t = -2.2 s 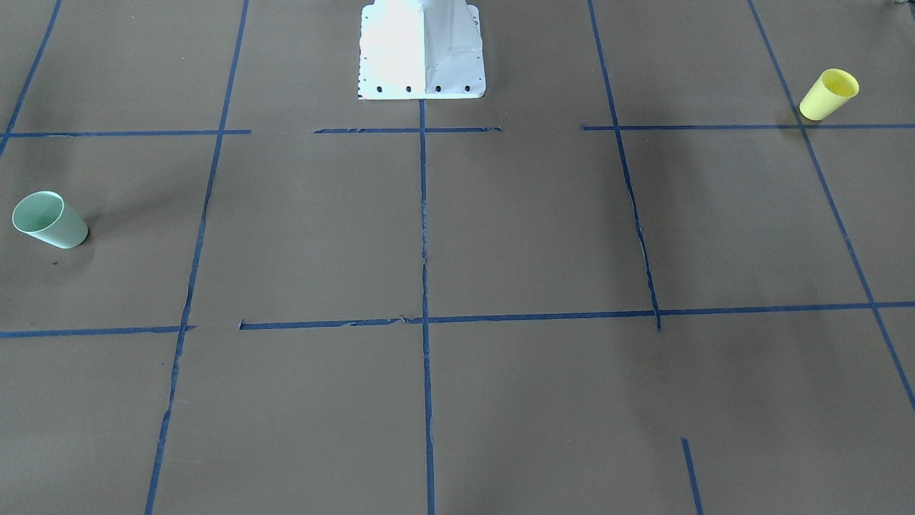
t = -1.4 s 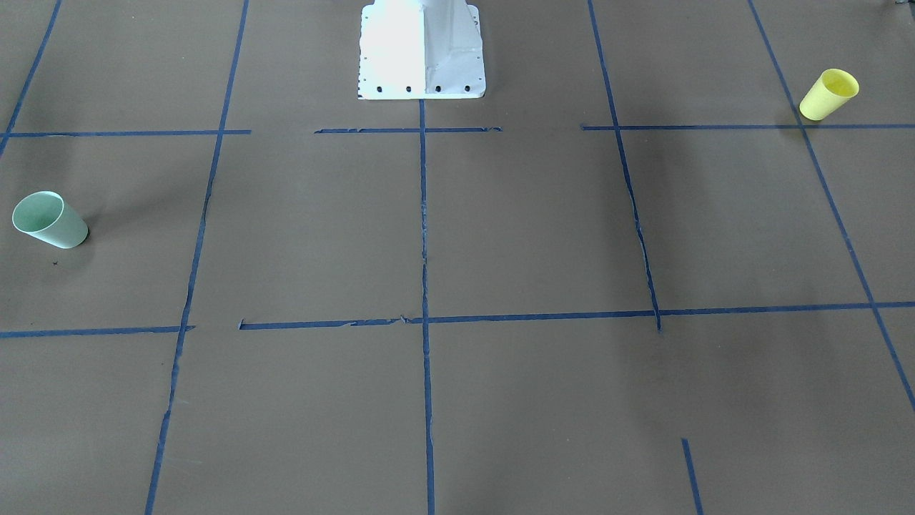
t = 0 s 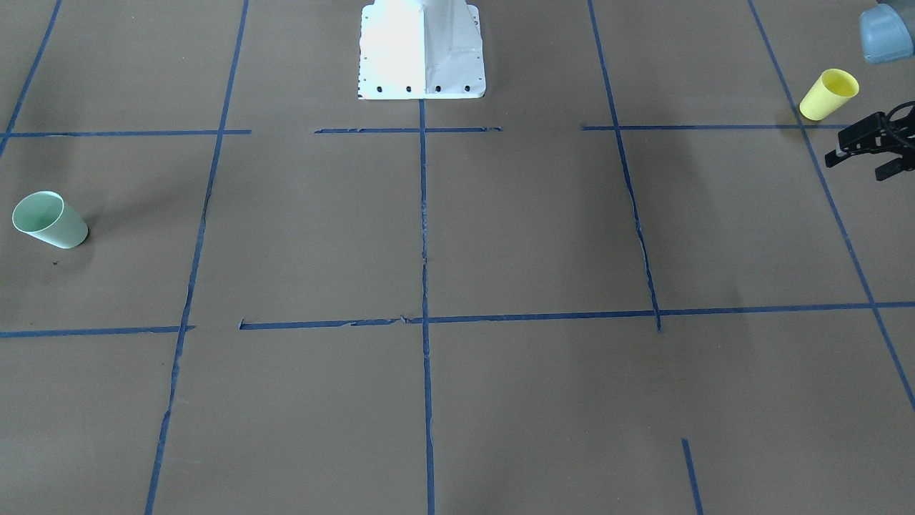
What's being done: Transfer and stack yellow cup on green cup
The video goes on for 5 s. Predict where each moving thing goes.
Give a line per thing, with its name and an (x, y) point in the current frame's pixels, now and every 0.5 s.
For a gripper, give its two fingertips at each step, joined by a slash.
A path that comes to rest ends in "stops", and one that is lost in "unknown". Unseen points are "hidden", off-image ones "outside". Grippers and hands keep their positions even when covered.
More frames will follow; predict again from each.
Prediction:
yellow cup: (828, 94) (828, 94) (828, 94) (828, 94) (828, 94) (828, 94) (828, 94) (828, 94) (828, 94) (824, 111) (818, 135)
robot's left gripper: (873, 176)/(827, 164) (831, 165)/(784, 174) (786, 159)/(750, 190) (784, 120)/(774, 164) (803, 90)/(818, 131) (815, 90)/(838, 127) (806, 86)/(830, 121) (811, 84)/(835, 116) (817, 78)/(843, 110) (827, 73)/(850, 102) (842, 80)/(854, 108)

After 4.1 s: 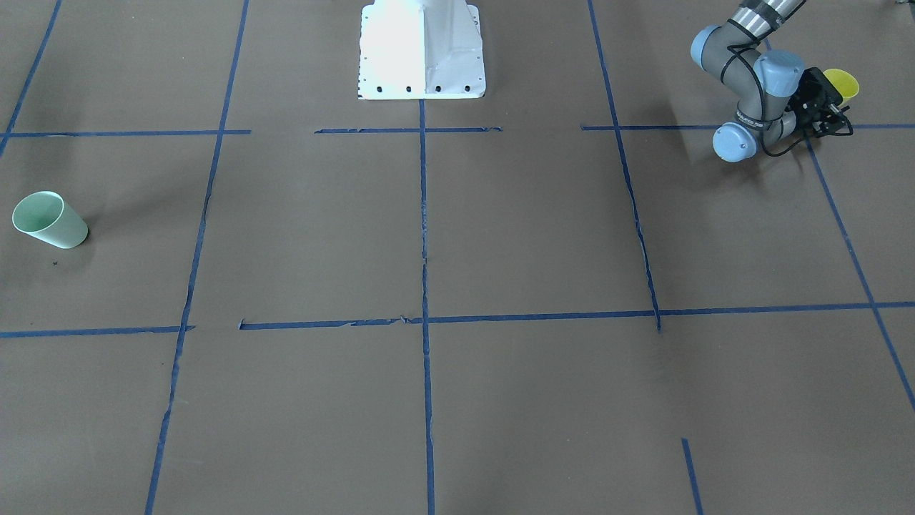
yellow cup: (828, 94) (822, 118) (816, 142) (810, 166) (744, 203) (666, 232) (565, 212) (491, 200) (450, 195) (423, 191) (418, 189)
robot's left gripper: (819, 76)/(845, 107) (834, 73)/(852, 98) (846, 87)/(855, 117) (826, 150)/(818, 184) (766, 210)/(742, 242) (688, 246)/(650, 267) (576, 235)/(531, 236) (500, 223)/(462, 209) (450, 218)/(417, 197) (431, 227)/(399, 206) (425, 224)/(393, 203)
robot's right gripper: outside outside outside outside outside outside (24, 192)/outside (106, 195)/(55, 217) (230, 191)/(180, 208) (330, 180)/(278, 195) (386, 182)/(334, 195)

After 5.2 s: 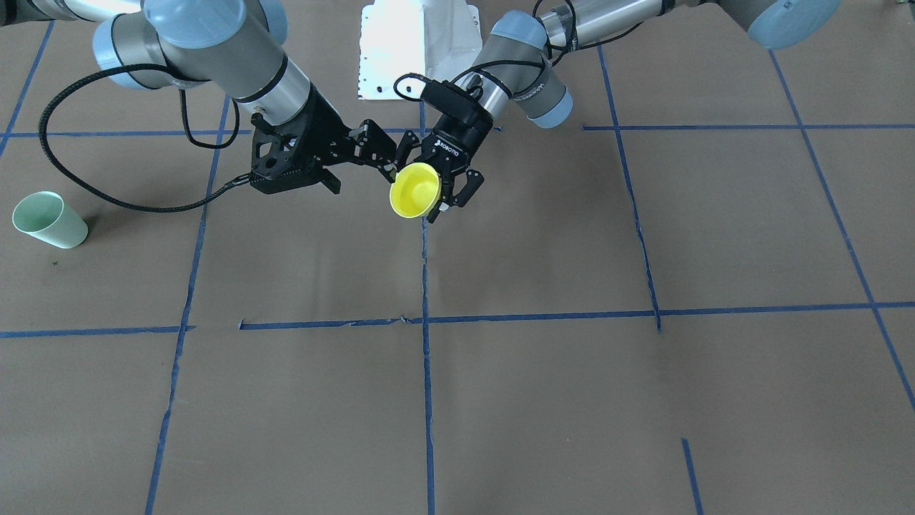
yellow cup: (416, 189) (411, 177) (407, 167) (403, 162) (403, 162) (403, 162) (402, 165) (359, 180) (262, 210) (164, 239) (56, 238)
robot's left gripper: (426, 222)/(394, 201) (423, 210)/(394, 189) (415, 198)/(388, 178) (412, 194)/(386, 174) (411, 194)/(385, 174) (411, 194)/(385, 173) (416, 194)/(383, 169) (415, 191)/(380, 164) stops
robot's right gripper: (396, 183)/(344, 195) (407, 178)/(357, 189) (412, 174)/(363, 185) (404, 178)/(378, 184) (405, 175)/(382, 181) (395, 178)/(393, 178) (394, 179)/(392, 179) (387, 191)/(385, 191) (328, 239)/(326, 239) (188, 277)/(187, 276) (44, 238)/(43, 237)

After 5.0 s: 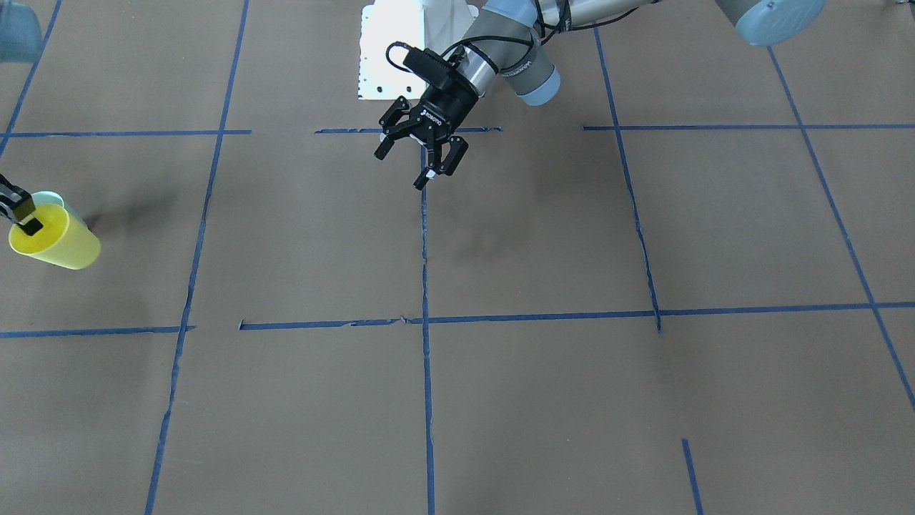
yellow cup: (54, 237) (37, 216) (20, 195) (27, 200) (39, 210) stops
robot's left gripper: (414, 188)/(378, 160) (416, 189)/(380, 161) (416, 190)/(380, 162) (416, 190)/(380, 162) (419, 194)/(382, 166) (471, 256)/(428, 234) (562, 311)/(513, 295) (672, 333)/(613, 321) (782, 336)/(713, 325) (896, 304)/(819, 287) outside/(897, 223)
robot's right gripper: (43, 237)/(41, 236) outside outside outside (7, 188)/outside (15, 190)/outside (20, 189)/outside (15, 184)/outside outside outside outside

